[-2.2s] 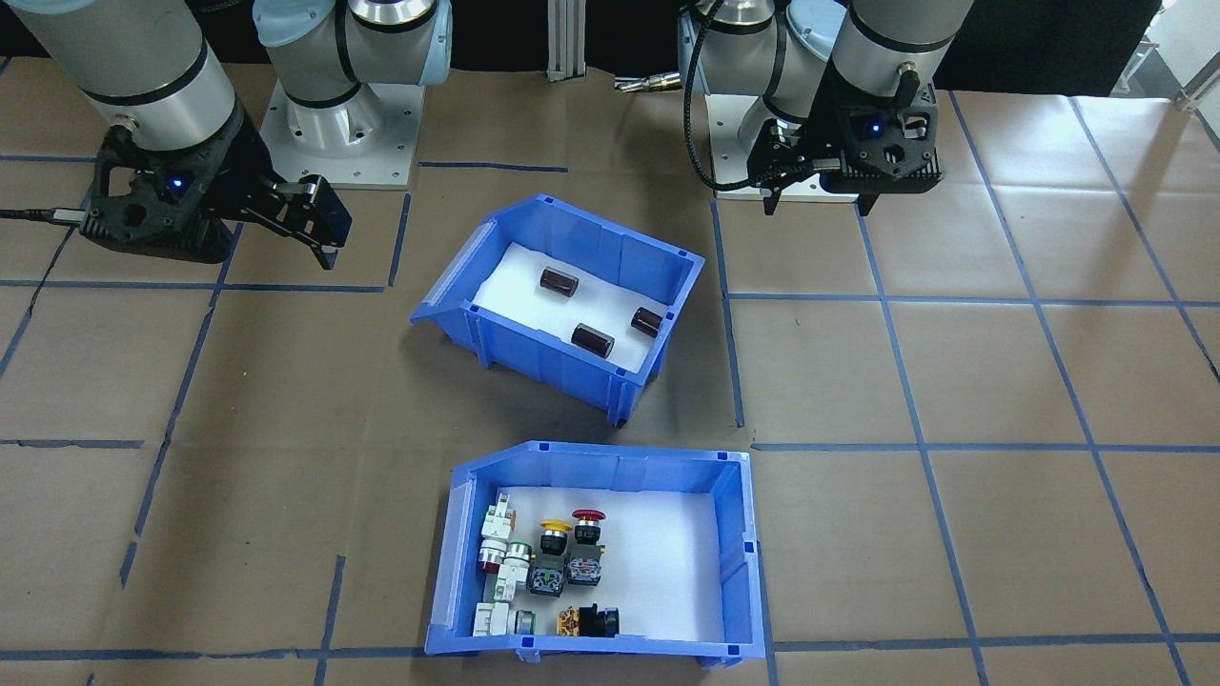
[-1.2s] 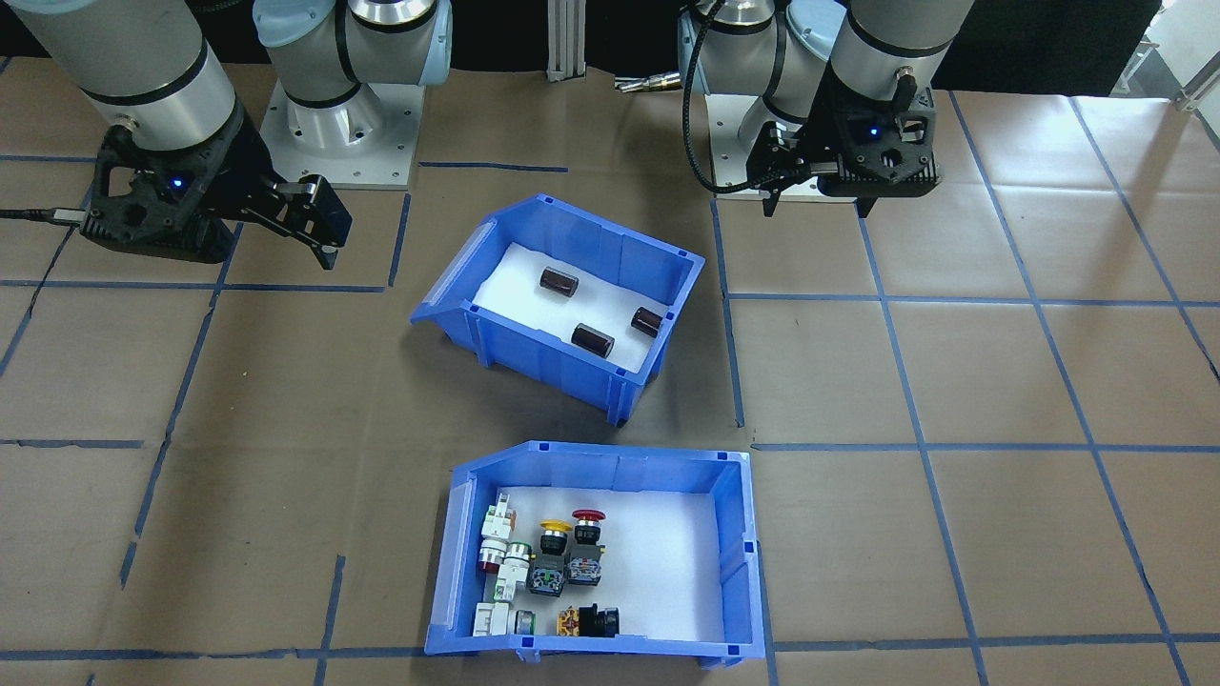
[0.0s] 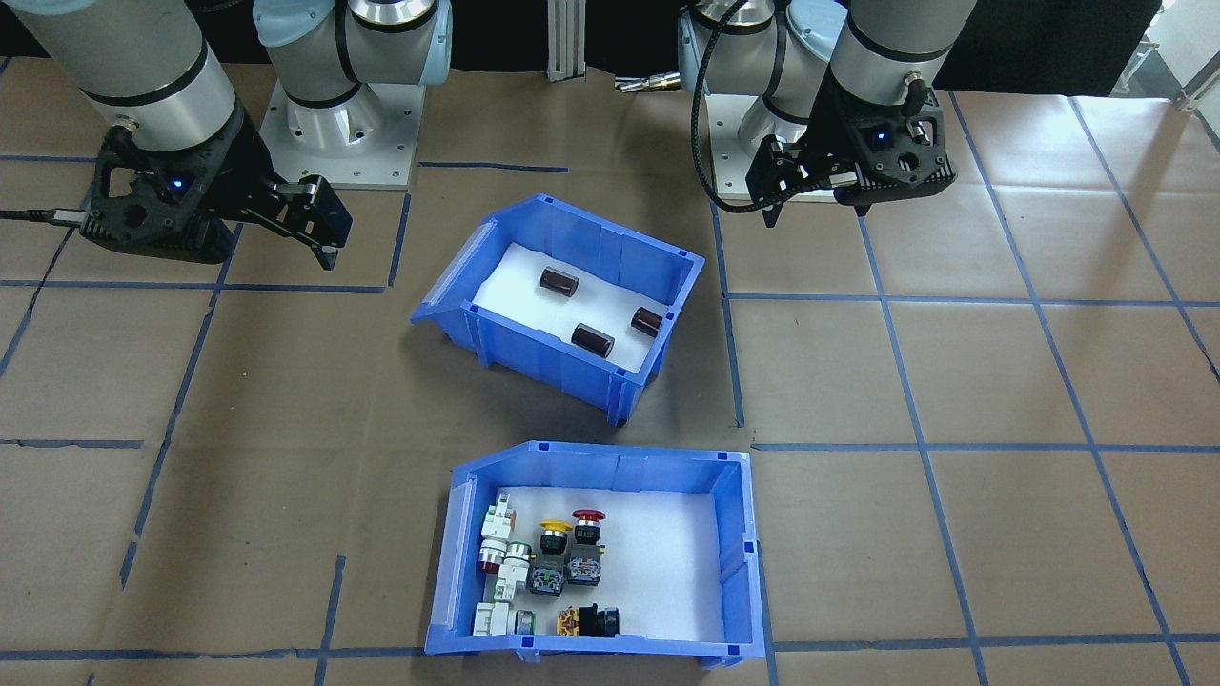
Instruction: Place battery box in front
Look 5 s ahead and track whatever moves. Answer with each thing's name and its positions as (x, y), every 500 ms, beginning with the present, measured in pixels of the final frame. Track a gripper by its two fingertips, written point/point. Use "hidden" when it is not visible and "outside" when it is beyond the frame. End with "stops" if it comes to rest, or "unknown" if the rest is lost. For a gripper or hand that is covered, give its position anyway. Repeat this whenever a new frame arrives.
robot's left gripper: (856, 211)/(772, 221) (827, 194)/(760, 226) (776, 151)/(735, 202) (708, 123)/(691, 179) (661, 133)/(655, 187) (651, 169)/(635, 213) (643, 206)/(620, 245) (634, 215)/(612, 255) (616, 232)/(605, 250) (609, 242)/(608, 242) (606, 237)/(606, 237)
robot's right gripper: (328, 261)/(232, 249) (327, 263)/(229, 253) (338, 275)/(234, 295) (396, 318)/(301, 372) (529, 408)/(459, 488) (634, 472)/(590, 560) (672, 470)/(650, 555) (658, 439)/(649, 523) (638, 408)/(630, 489) (661, 422)/(651, 497) (660, 429)/(651, 496)

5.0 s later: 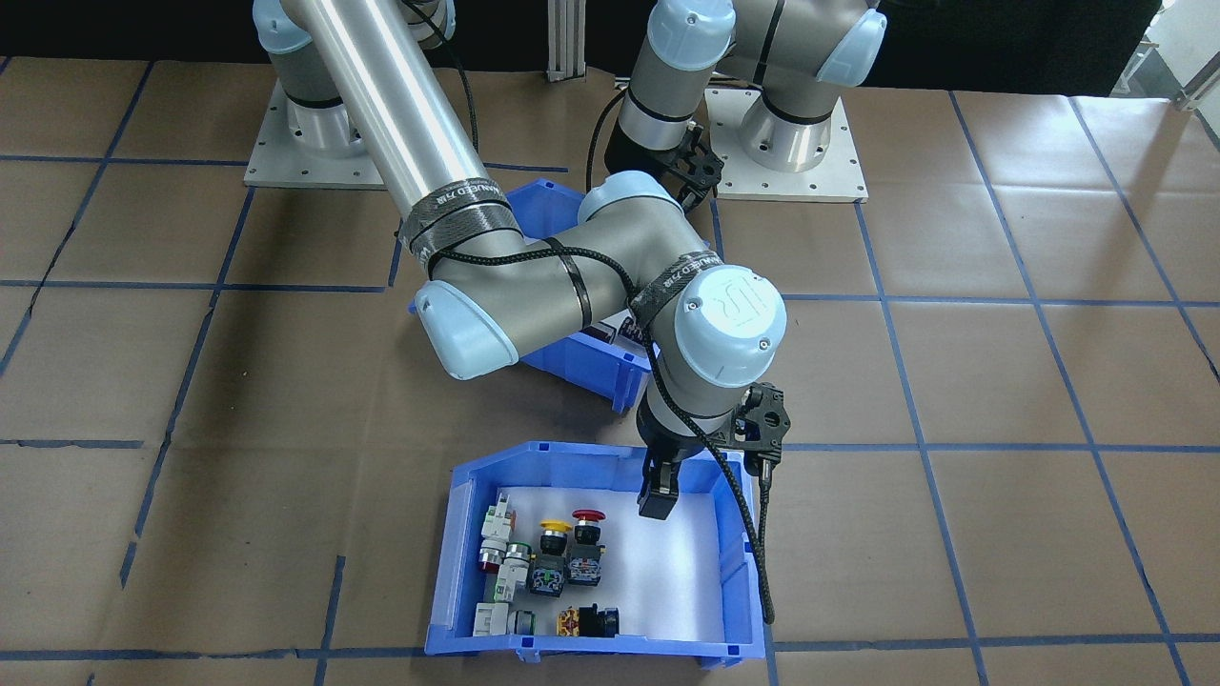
blue bin with black batteries: (562, 295) (616, 274) (674, 267) (738, 289) (799, 316) (829, 374) (780, 434) (703, 494) (626, 555) (601, 576) (600, 576)
blue bin with colored push buttons: (597, 553) (597, 554) (565, 555) (471, 557) (372, 549) (233, 476) (189, 434) (180, 403) (171, 372) (172, 357) (223, 341)
robot's left gripper: (606, 237)/(606, 237) (639, 215)/(639, 215) (696, 209)/(696, 209) (754, 226)/(754, 226) (819, 247)/(819, 247) (856, 297)/(856, 297) (822, 390)/(822, 391) (732, 451)/(732, 458) (635, 466)/(634, 496) (619, 449)/(617, 519) (655, 411)/(643, 484)
robot's right gripper: (661, 428)/(651, 497) (638, 460)/(637, 469) (629, 472)/(629, 472) (581, 481)/(581, 481) (413, 448)/(413, 448) (252, 382)/(252, 382) (185, 318)/(185, 318) (172, 295)/(172, 295) (192, 285)/(192, 285) (199, 283)/(199, 283) (234, 260)/(234, 260)

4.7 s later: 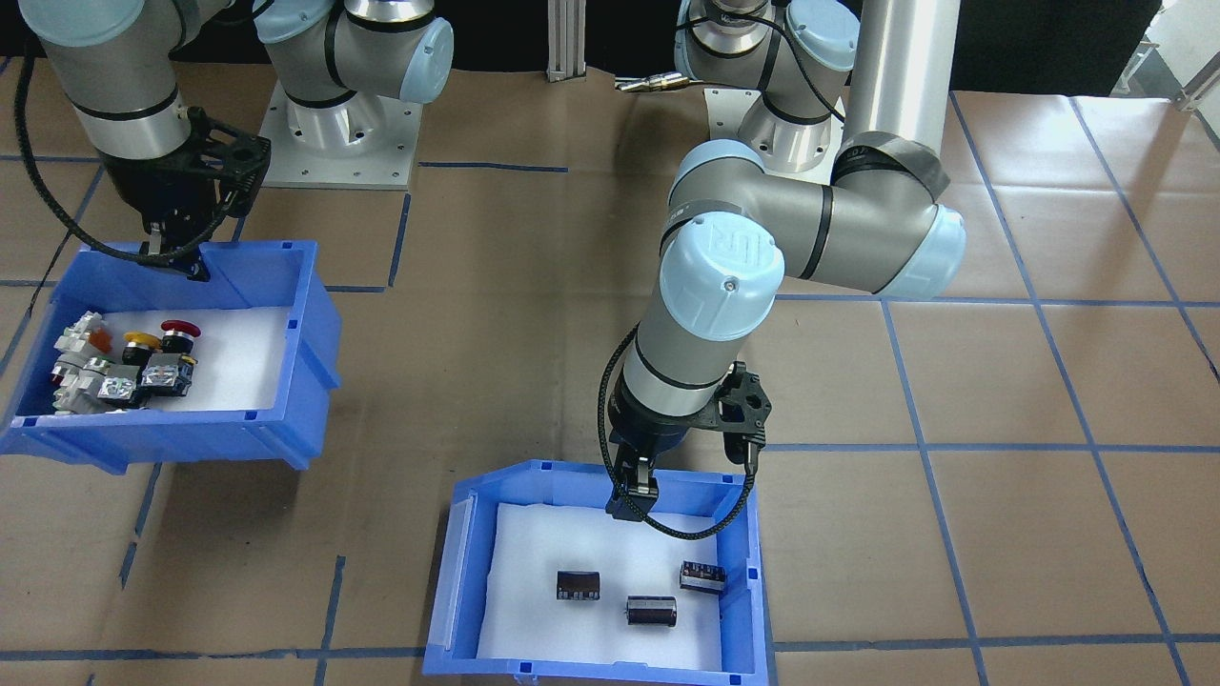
blue bin with colored push buttons: (175, 354) (257, 332) (339, 310) (411, 306) (473, 306) (486, 299) (507, 303) stops
robot's left gripper: (619, 444)/(617, 512) (714, 377)/(689, 447) (859, 306)/(797, 347) (939, 265)/(852, 277) (908, 229)/(818, 231) (864, 221)/(775, 216) (862, 219)/(772, 215) (864, 217)/(773, 213) stops
robot's right gripper: (206, 276)/(206, 276) (269, 251)/(269, 251) (361, 236)/(361, 236) (438, 232)/(438, 232) (493, 239)/(493, 239) (512, 234)/(512, 234) (536, 206)/(530, 250) (536, 207)/(530, 251) (502, 190)/(483, 233) (425, 194)/(360, 226) (380, 194)/(289, 213)

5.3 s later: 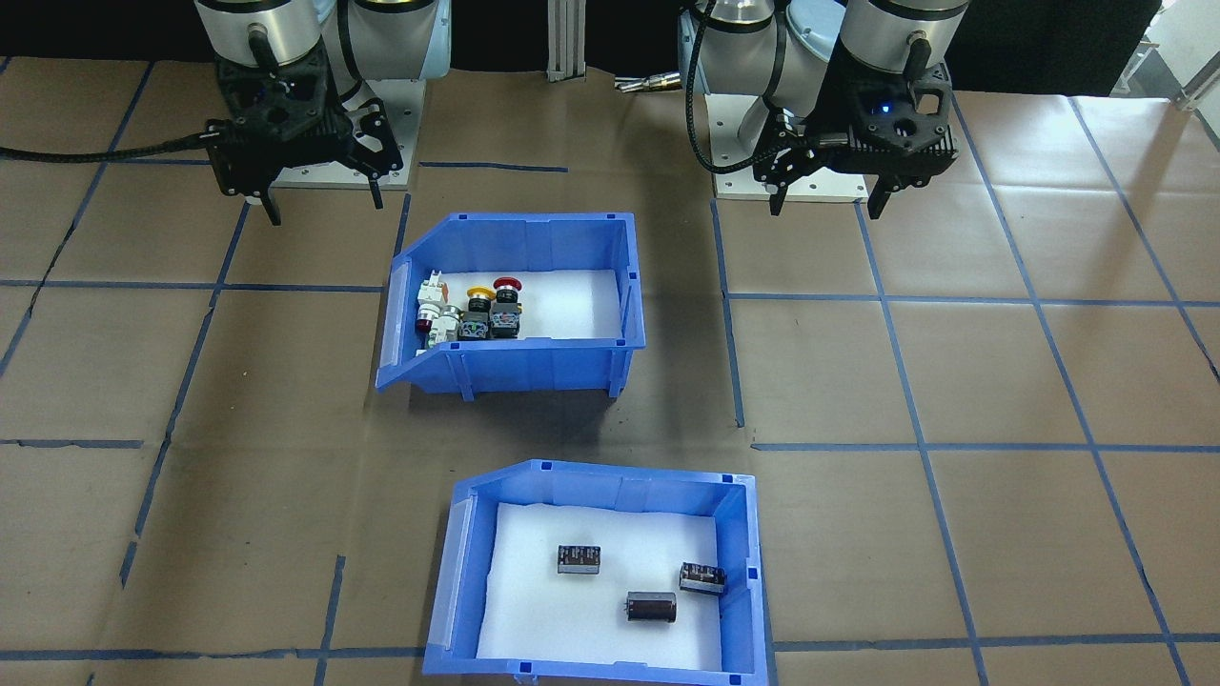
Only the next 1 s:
robot's right gripper: (359, 219)/(262, 228) (324, 239)/(229, 233) (337, 240)/(245, 235)

